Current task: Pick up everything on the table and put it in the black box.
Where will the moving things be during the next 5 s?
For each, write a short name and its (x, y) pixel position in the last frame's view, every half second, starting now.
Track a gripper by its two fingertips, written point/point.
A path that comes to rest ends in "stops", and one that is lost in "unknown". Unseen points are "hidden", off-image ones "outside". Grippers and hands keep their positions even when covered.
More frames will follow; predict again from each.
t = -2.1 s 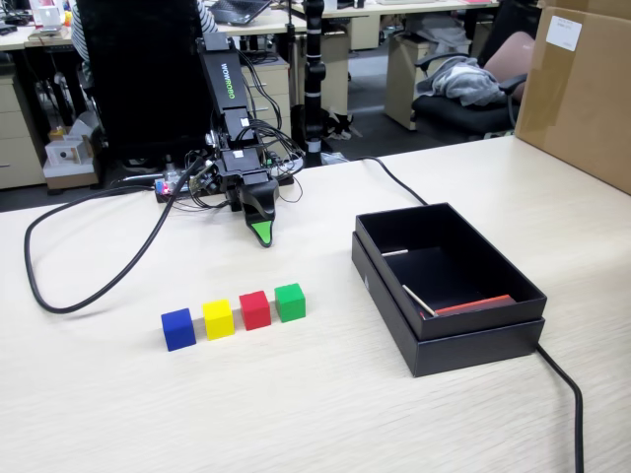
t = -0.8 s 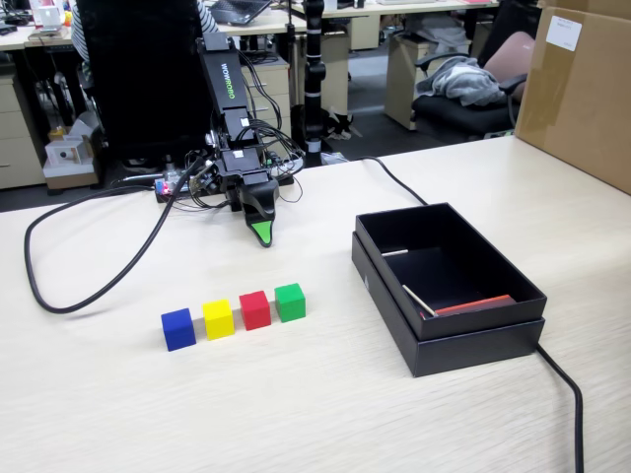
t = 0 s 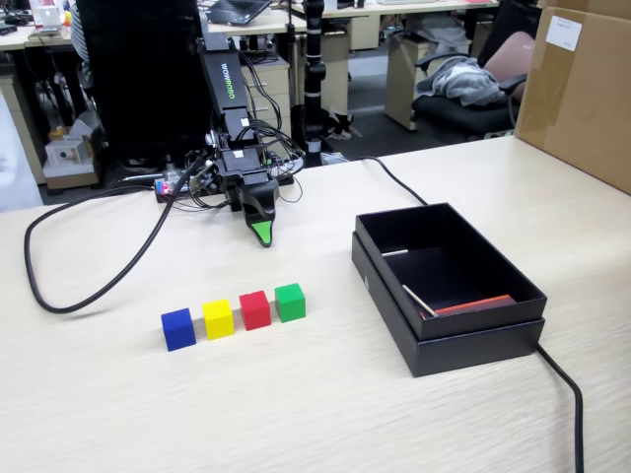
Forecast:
blue cube: (178, 329) (178, 329) (178, 329) (178, 329) (178, 329) (177, 288) (333, 195) (412, 238) (417, 269) stops
black robot gripper: (266, 245)/(268, 221) (263, 243)/(269, 226) (215, 240)/(218, 238) (177, 302)/(170, 326) (179, 319)/(173, 351) (178, 289)/(175, 309) (324, 197)/(345, 205) (399, 228)/(427, 232) (361, 226)/(393, 228) (273, 230)/(291, 236) (218, 286)/(219, 310)

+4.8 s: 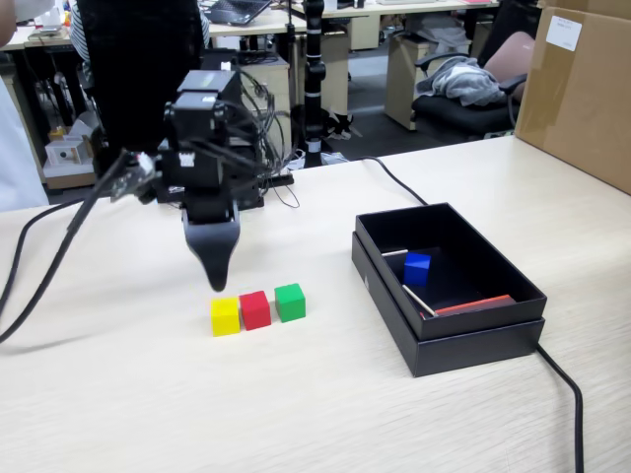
yellow cube: (225, 316) (225, 316) (218, 290) (327, 228) (416, 223) (422, 248) stops
red cube: (254, 310) (254, 310) (254, 310) (254, 310) (254, 310) (254, 310) (254, 310) (254, 310) (255, 311) (256, 281) (307, 277)
black robot gripper: (216, 271)/(218, 290) (221, 309)/(221, 341) (217, 286)/(217, 308) (320, 228)/(335, 238) (405, 222)/(429, 230) (394, 218)/(434, 219) (277, 226)/(300, 234) (245, 280)/(254, 298) (252, 304)/(261, 328) (253, 279)/(263, 296) (289, 251)/(307, 260)

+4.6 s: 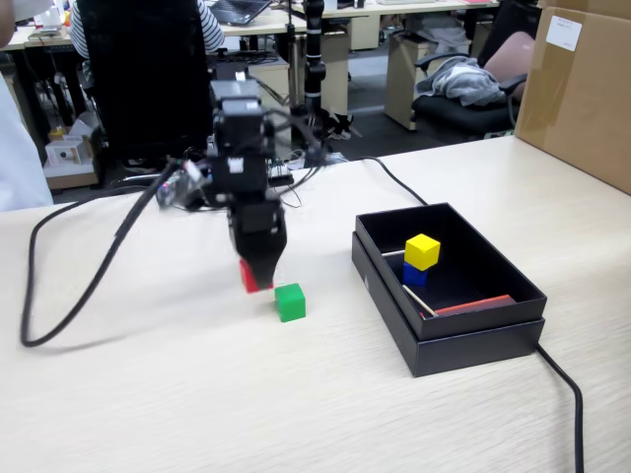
red cube: (256, 273) (320, 278) (383, 283) (408, 285) stops
green cube: (290, 303) (290, 303) (290, 303) (290, 303) (289, 301) (287, 298) (378, 226) (408, 268) (412, 288) (414, 293) (416, 299)
black robot gripper: (253, 272)/(263, 288) (297, 245)/(318, 253) (341, 219)/(373, 219) (304, 236)/(327, 239) (276, 291)/(288, 308) (282, 297)/(290, 315) (368, 227)/(391, 237) (394, 245)/(433, 253) (358, 252)/(389, 251) (312, 250)/(330, 237) (266, 248)/(271, 224)

